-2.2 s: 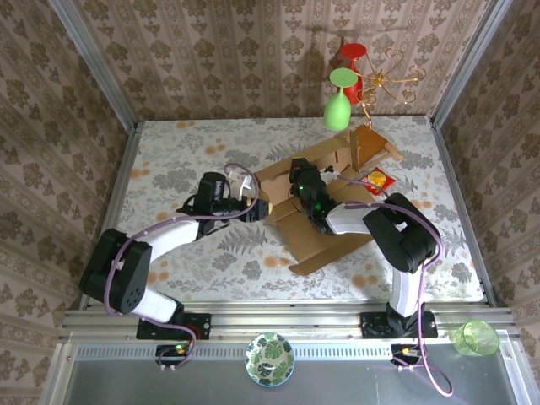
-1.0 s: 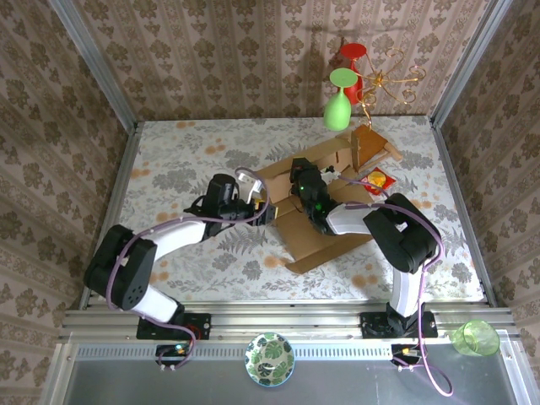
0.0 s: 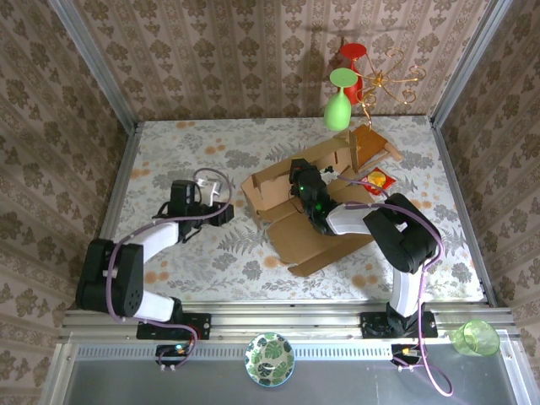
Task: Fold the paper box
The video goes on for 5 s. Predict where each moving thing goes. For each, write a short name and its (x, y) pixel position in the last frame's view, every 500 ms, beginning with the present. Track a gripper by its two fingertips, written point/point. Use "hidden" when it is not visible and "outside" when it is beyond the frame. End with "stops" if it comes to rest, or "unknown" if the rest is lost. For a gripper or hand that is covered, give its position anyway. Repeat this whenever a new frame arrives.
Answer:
brown cardboard box: (313, 203) (314, 203) (315, 203) (315, 203) (315, 204) (315, 204) (315, 210) (295, 217) (278, 219) (279, 216) (279, 214)
robot's left gripper: (228, 208)/(235, 209) (253, 202)/(260, 206) (259, 202)/(268, 206) (258, 198)/(269, 203) (259, 198)/(272, 202) (259, 196)/(266, 198) (261, 193)/(262, 193) (246, 193)/(248, 193) (228, 192)/(229, 192) (229, 190)/(230, 190) (231, 188)/(232, 188)
robot's right gripper: (295, 159)/(295, 160) (294, 160)/(294, 160) (294, 160)/(294, 161) (294, 160)/(293, 160) (293, 160)/(293, 160) (294, 160)/(294, 160) (300, 161)/(299, 163) (302, 154)/(301, 171) (314, 153)/(315, 166) (358, 143)/(363, 151) (313, 173)/(318, 179)

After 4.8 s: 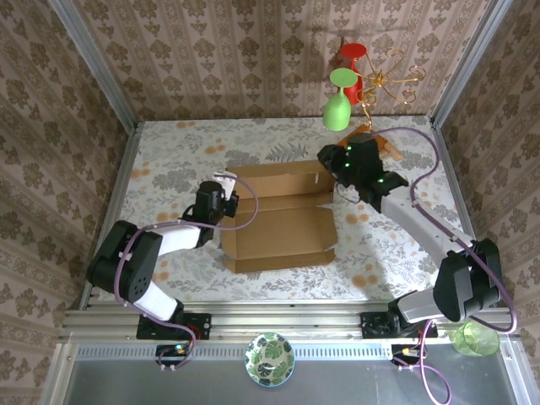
robot's right gripper: (323, 153)/(330, 161) (325, 190)/(331, 200) (326, 183)/(332, 194) (328, 184)/(335, 197) (327, 184)/(333, 196) (331, 175)/(339, 189) (325, 179)/(332, 192) (320, 176)/(325, 190) (310, 175)/(314, 188) (318, 151)/(322, 160) (359, 142)/(363, 150)

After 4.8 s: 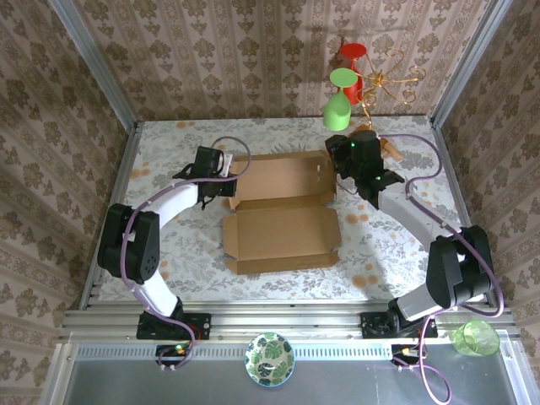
brown cardboard box: (281, 213) (279, 208) (277, 208) stops
robot's right gripper: (329, 141)/(333, 150) (351, 154)/(357, 161) (336, 163)/(342, 164) (332, 161)/(339, 162) (329, 167)/(336, 167) (317, 173)/(325, 172) (311, 178)/(323, 175) (314, 177)/(321, 175) (319, 178)/(320, 178) stops

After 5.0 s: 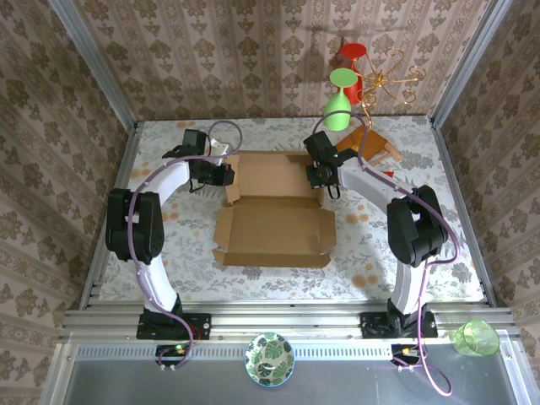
robot's left gripper: (234, 179)/(234, 179) (233, 181)/(234, 181) (232, 183)/(237, 183) (231, 180)/(232, 180) (227, 180)/(232, 180) (229, 181)/(229, 181) (227, 181)/(231, 181) (224, 183)/(234, 183) (224, 188)/(227, 188) (222, 188)/(230, 189) (209, 161)/(222, 158)
robot's right gripper: (319, 177)/(323, 177) (320, 178)/(322, 177) (318, 181)/(319, 181) (315, 182)/(317, 182) (313, 184)/(315, 184) (313, 185)/(314, 184) (313, 185)/(315, 185) stops

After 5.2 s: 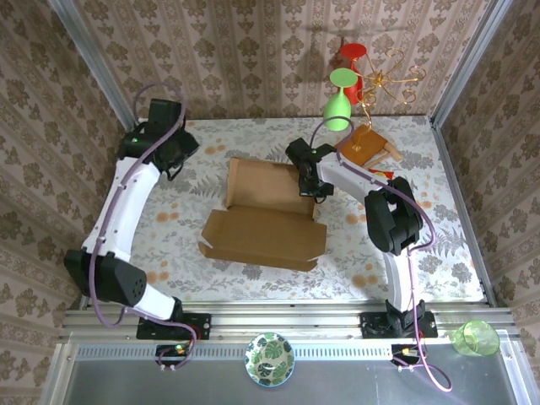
brown cardboard box: (267, 215) (265, 208) (265, 204) (264, 201) (252, 190) (245, 183) (246, 186) (236, 176) (239, 181) (242, 185) (244, 188)
robot's left gripper: (181, 153)/(190, 146) (198, 244)/(208, 230) (219, 251)/(227, 235) (225, 234)/(226, 233) (204, 211)/(205, 211) (193, 173)/(193, 173) (219, 145)/(219, 145) (232, 136)/(232, 136) (239, 145)/(240, 145) (243, 148)/(243, 149) (244, 148)/(244, 149)
robot's right gripper: (318, 192)/(319, 192) (319, 193)/(320, 193) (316, 193)/(317, 193) (315, 193)/(316, 194) (294, 185)/(316, 194) (283, 164)/(300, 168) (284, 137)/(298, 130) (298, 132)/(310, 142) (300, 137)/(308, 149) (297, 173)/(311, 165) (287, 161)/(294, 153)

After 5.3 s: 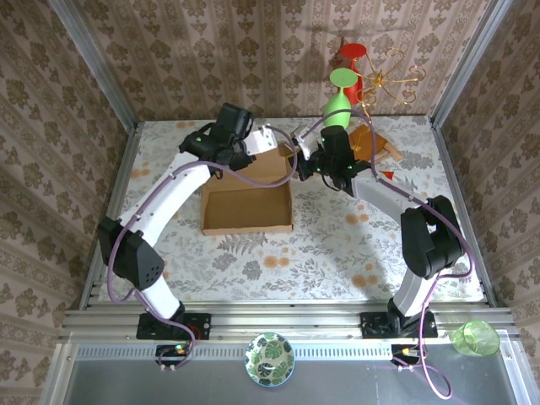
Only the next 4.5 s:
brown cardboard box: (246, 191) (251, 185) (253, 180) (251, 180) (251, 178) (251, 177) (251, 175) (242, 166) (242, 167) (244, 172)
robot's left gripper: (244, 141)/(248, 153) (169, 146)/(191, 155) (178, 165)/(195, 169) (186, 154)/(203, 161) (177, 145)/(194, 152) (198, 146)/(210, 153) (208, 147)/(208, 148) (198, 143)/(198, 143) (194, 145)/(195, 145) (197, 156)/(198, 156)
robot's right gripper: (288, 157)/(288, 157) (298, 153)/(298, 153) (298, 154)/(298, 154) (296, 153)/(296, 153) (296, 154)/(296, 153) (298, 151)/(298, 151) (295, 149)/(295, 149) (283, 139)/(284, 139) (277, 134)/(278, 134) (280, 144)/(281, 144)

